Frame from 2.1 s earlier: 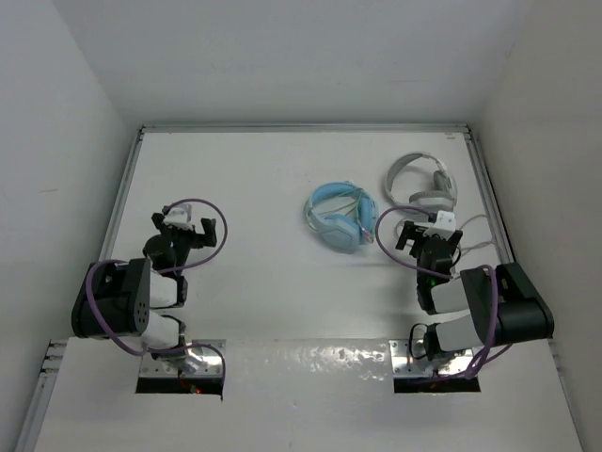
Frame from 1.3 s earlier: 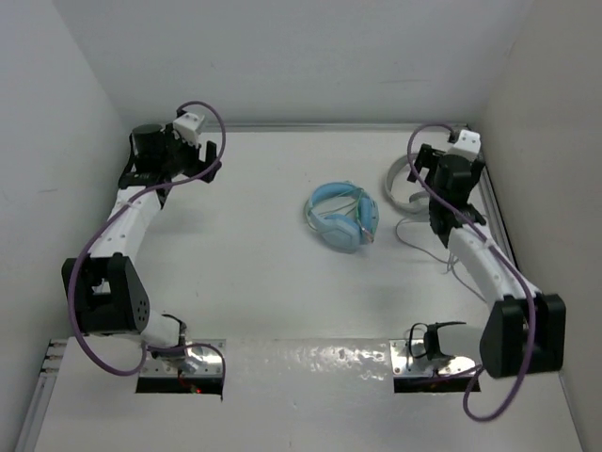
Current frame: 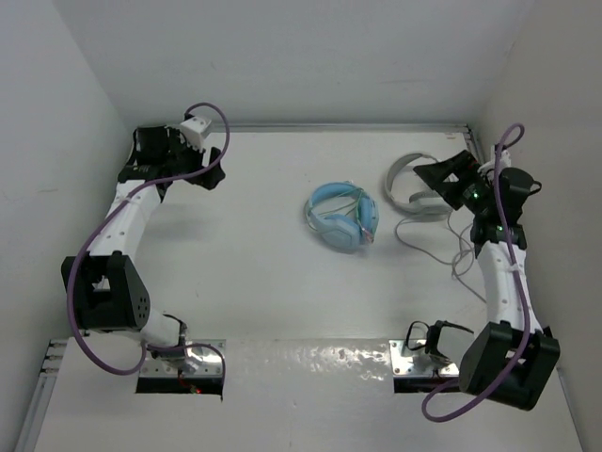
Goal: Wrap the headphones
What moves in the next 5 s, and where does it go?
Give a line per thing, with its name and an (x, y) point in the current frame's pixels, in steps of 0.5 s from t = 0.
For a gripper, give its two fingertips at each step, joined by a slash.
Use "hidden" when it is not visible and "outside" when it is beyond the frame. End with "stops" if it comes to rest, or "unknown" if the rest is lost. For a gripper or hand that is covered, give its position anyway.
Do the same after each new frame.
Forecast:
white wired headphones: (421, 186) (421, 186) (421, 187) (421, 187) (415, 188) (368, 194) (321, 199) (296, 175) (278, 126) (274, 104) (286, 95)
robot's left gripper: (202, 162)/(223, 173) (208, 163)/(229, 175) (212, 167)/(233, 179) (213, 168)/(234, 181) (221, 168)/(240, 181) (279, 143)/(297, 168) (279, 168)/(299, 189) (272, 173)/(273, 175) (229, 105)/(231, 106) (210, 85)/(213, 86) (242, 81)/(244, 82)
robot's right gripper: (417, 168)/(432, 183) (433, 166)/(459, 179) (428, 173)/(459, 173) (446, 178)/(451, 178) (455, 177)/(461, 178) (438, 169)/(444, 169) (349, 182)/(354, 180) (317, 182)/(349, 162) (350, 203)/(384, 178) (338, 225)/(363, 200) (325, 266)/(332, 235)

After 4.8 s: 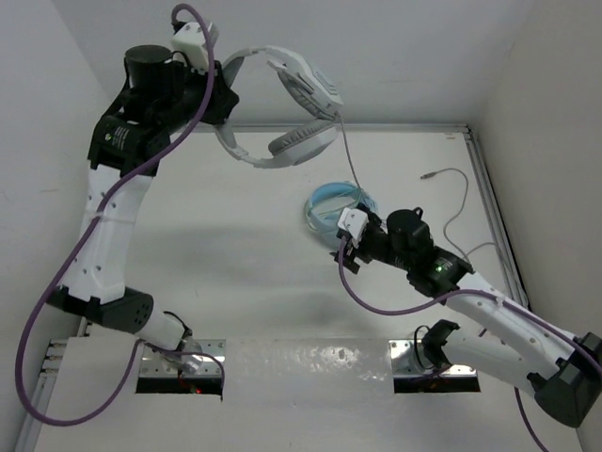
white wired headphones: (282, 108) (291, 78) (290, 89) (294, 100) (293, 94) (291, 84) (290, 84) (284, 96) (284, 96) (289, 121) (320, 197)
robot's left gripper: (231, 95)/(234, 96) (239, 73)/(242, 73) (241, 89)/(243, 89) (250, 105)/(252, 105) (245, 86)/(247, 86) (244, 79)/(246, 79) (244, 82)/(246, 82) (232, 90)/(235, 90) (233, 90)/(235, 91) (240, 107)/(243, 108) (294, 159)/(295, 161)
robot's right gripper: (331, 251)/(344, 222) (322, 274)/(326, 241) (351, 220)/(382, 201) (350, 219)/(374, 203) (354, 219)/(379, 201) (360, 209)/(390, 189) (342, 225)/(366, 201) (364, 209)/(394, 190) (340, 232)/(361, 208) (339, 223)/(339, 223) (354, 157)/(354, 157)

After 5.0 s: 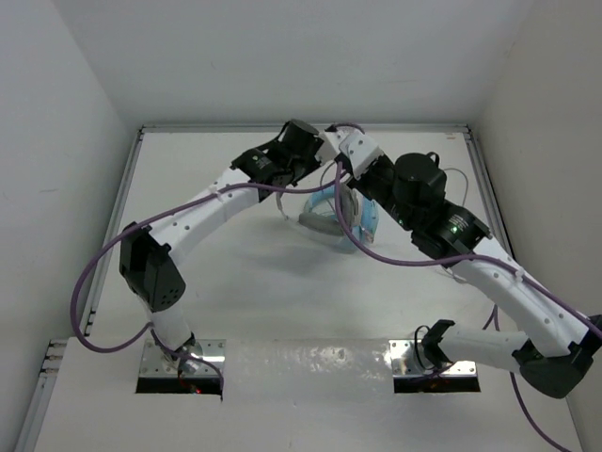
white wired headphones: (321, 199) (321, 221) (332, 230) (342, 217) (338, 147) (328, 100) (327, 88) (330, 74) (316, 98) (295, 179) (310, 200)
robot's left gripper: (294, 159)/(295, 161) (301, 183)/(302, 185) (316, 193)/(317, 196) (319, 184)/(321, 186) (295, 94)/(297, 96) (268, 69)/(271, 70) (273, 66)/(276, 67) (276, 59)/(278, 59) (263, 90)/(265, 90) (258, 141)/(259, 143) (283, 167)/(285, 168)
robot's right gripper: (354, 157)/(354, 157) (377, 133)/(377, 133) (382, 136)/(382, 136) (361, 147)/(367, 143) (340, 207)/(364, 182) (359, 224)/(383, 206) (367, 201)/(368, 201) (335, 238)/(335, 238) (307, 252)/(307, 252) (355, 170)/(355, 170) (373, 150)/(373, 150)

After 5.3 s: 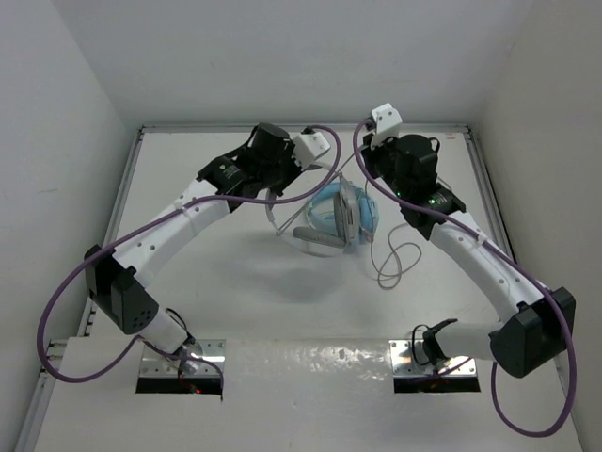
white wired headphones: (318, 212) (330, 192) (337, 138) (332, 90) (323, 66) (310, 99) (295, 171) (303, 201) (310, 198) (333, 165) (337, 100)
robot's left gripper: (288, 173)/(290, 174) (304, 159)/(306, 160) (292, 92)/(294, 94) (270, 54)/(272, 55) (266, 46)/(268, 46) (253, 68)/(255, 69) (261, 137)/(263, 138) (269, 152)/(270, 154) (276, 155)/(277, 157) (298, 122)/(300, 124) (285, 67)/(288, 68)
robot's right gripper: (365, 145)/(365, 145) (342, 180)/(364, 167) (346, 219)/(363, 208) (359, 225)/(359, 225) (321, 247)/(321, 247) (276, 274)/(276, 274) (339, 187)/(339, 187) (390, 128)/(390, 128) (374, 124)/(374, 124) (331, 185)/(338, 179) (338, 207)/(347, 201)

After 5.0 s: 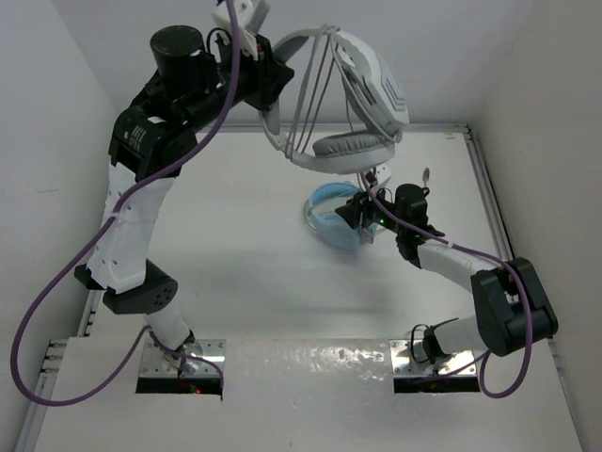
white wired headphones: (339, 103) (314, 50) (309, 58) (300, 102) (300, 109) (298, 126) (296, 189) (291, 202) (287, 206) (298, 176) (303, 135)
robot's left gripper: (285, 67)/(288, 68) (257, 34)/(259, 34) (251, 49)/(253, 49) (249, 84)/(251, 85) (263, 68)/(265, 68) (253, 97)/(255, 98) (269, 153)/(270, 154) (255, 170)/(256, 172) (259, 168)/(260, 169) (265, 126)/(266, 128) (265, 94)/(266, 95)
robot's right gripper: (338, 207)/(347, 201) (338, 222)/(338, 222) (300, 273)/(300, 273) (292, 245)/(292, 245) (275, 256)/(275, 256) (269, 242)/(269, 242) (298, 175)/(298, 175) (340, 130)/(340, 130) (346, 131)/(346, 131) (299, 197)/(308, 184) (290, 208)/(299, 197)

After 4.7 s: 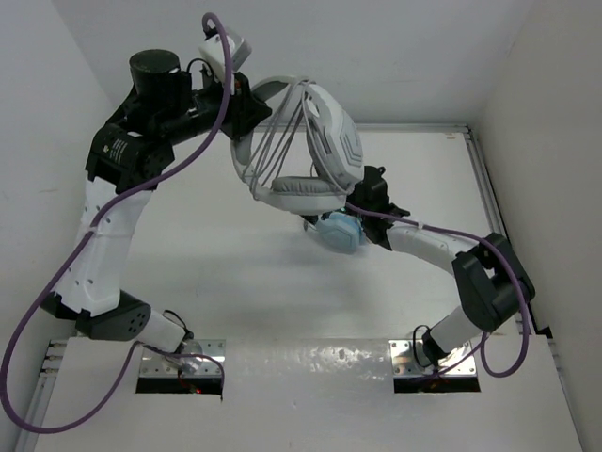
white wired headphones: (302, 148) (305, 124) (303, 119) (287, 99) (268, 129) (265, 160) (281, 181) (291, 199) (290, 201) (287, 182) (286, 171)
robot's left gripper: (265, 105)/(267, 107) (263, 89)/(265, 90) (260, 83)/(262, 84) (241, 75)/(243, 75) (219, 116)/(221, 117) (211, 130)/(213, 130) (245, 146)/(246, 147) (262, 162)/(264, 164) (264, 173)/(265, 174) (252, 158)/(254, 159) (247, 147)/(248, 147)
robot's right gripper: (292, 205)/(301, 193) (285, 212)/(296, 199) (290, 210)/(292, 209) (256, 249)/(256, 249) (227, 281)/(227, 281) (295, 167)/(295, 167) (328, 134)/(328, 134) (317, 137)/(317, 137) (321, 192)/(342, 171) (335, 228)/(356, 206) (341, 178)/(369, 154)

